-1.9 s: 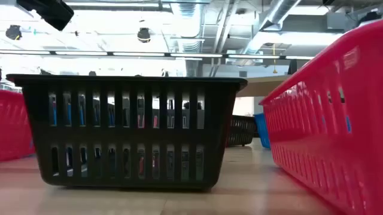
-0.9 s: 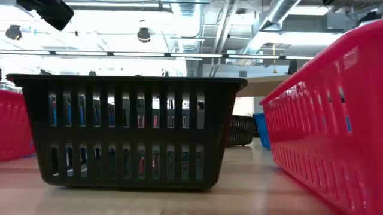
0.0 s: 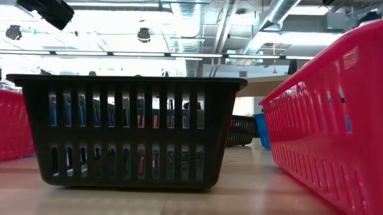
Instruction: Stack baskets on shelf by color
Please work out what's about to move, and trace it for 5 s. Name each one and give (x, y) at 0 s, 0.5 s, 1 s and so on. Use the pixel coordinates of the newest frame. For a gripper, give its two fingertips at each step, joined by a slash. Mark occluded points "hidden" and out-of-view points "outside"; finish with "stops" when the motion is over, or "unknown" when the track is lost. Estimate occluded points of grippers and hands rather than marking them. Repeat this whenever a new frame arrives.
robot's left gripper: (71, 19)/(71, 19) outside outside (104, 5)/(104, 5) (115, 26)/(115, 26) outside (87, 41)/(87, 41) (83, 68)/(83, 68) (87, 70)/(87, 70) (87, 73)/(86, 69) (88, 77)/(87, 67)
robot's right gripper: outside outside outside outside outside outside (318, 21)/(316, 27) outside outside outside outside

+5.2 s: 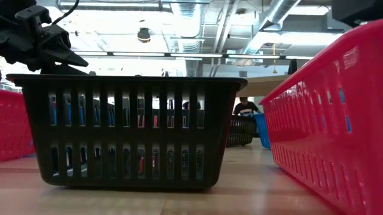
black plastic basket: hidden hidden hidden hidden (209, 19) (200, 42) (192, 64) (186, 74) (183, 74) (173, 76) (169, 76)
black plastic basket: (223, 130) (212, 130) (206, 130) stops
black plastic basket: (128, 131) (112, 130) (105, 130) stops
red plastic basket: (334, 122) (316, 121) (312, 121) stops
robot's right gripper: outside outside outside (263, 1)/(263, 2) (213, 42)/(213, 42) (201, 73)/(201, 74) (204, 71)/(207, 74) (220, 56)/(223, 59) (204, 73)/(205, 73) (194, 74)/(195, 74) (213, 34)/(213, 34)

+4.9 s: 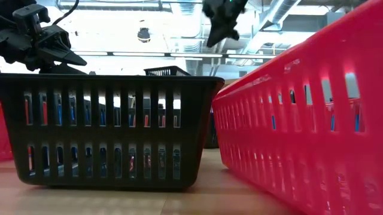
black plastic basket: (206, 130) (206, 130) (206, 129) (205, 129) (205, 128) (203, 128) (195, 117) (171, 48) (176, 23) (177, 23) (176, 40)
robot's right gripper: (208, 43)/(209, 44) (243, 30)/(246, 38) (190, 80)/(201, 91) (184, 88)/(193, 93) (185, 106)/(196, 109) (192, 123)/(198, 123) (185, 102)/(185, 102) outside outside (171, 16)/(171, 16) (172, 36)/(172, 36)

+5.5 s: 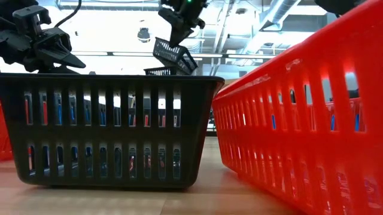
black plastic basket: (175, 56) (177, 58) (179, 60) (174, 69) (171, 74) stops
robot's right gripper: (172, 48)/(172, 48) (173, 51)/(174, 51) (173, 52)/(175, 52) (170, 53)/(175, 53) (166, 43)/(173, 44) (182, 3)/(186, 17) (166, 27)/(170, 45) (166, 70)/(170, 82) (165, 89)/(169, 97) (160, 95)/(164, 102) (161, 101)/(164, 107)

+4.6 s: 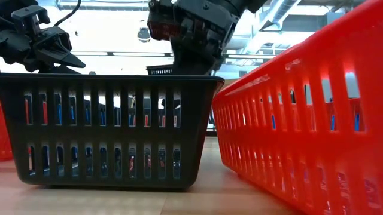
black plastic basket: (105, 130) (105, 130) (108, 130) (113, 130) (138, 104) (155, 36) (162, 27) (173, 51) (172, 54) (171, 72) (172, 71)
red plastic basket: (312, 121) (312, 121) (312, 121) (313, 121) (318, 121) stops
robot's right gripper: (166, 103)/(168, 109) (161, 101)/(164, 106) (159, 99)/(162, 105) (164, 124)/(166, 128) (180, 128)/(180, 128) (168, 28)/(169, 28) (185, 38)/(185, 38) (187, 56)/(188, 56) (186, 60)/(187, 61) (186, 62)/(188, 63) (207, 18)/(208, 20)

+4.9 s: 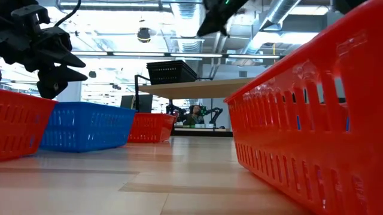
red plastic basket: (320, 121) (320, 121) (320, 121) (320, 121) (320, 121) (320, 121) (306, 107) (241, 36) (215, 28) (217, 60) (217, 69)
robot's right gripper: (197, 31)/(198, 33) outside outside outside (268, 28)/(268, 52) (286, 72)/(273, 97) (300, 139)/(294, 146) (237, 48)/(237, 49) (224, 43)/(224, 43) (226, 69)/(226, 70) (226, 82)/(227, 82)

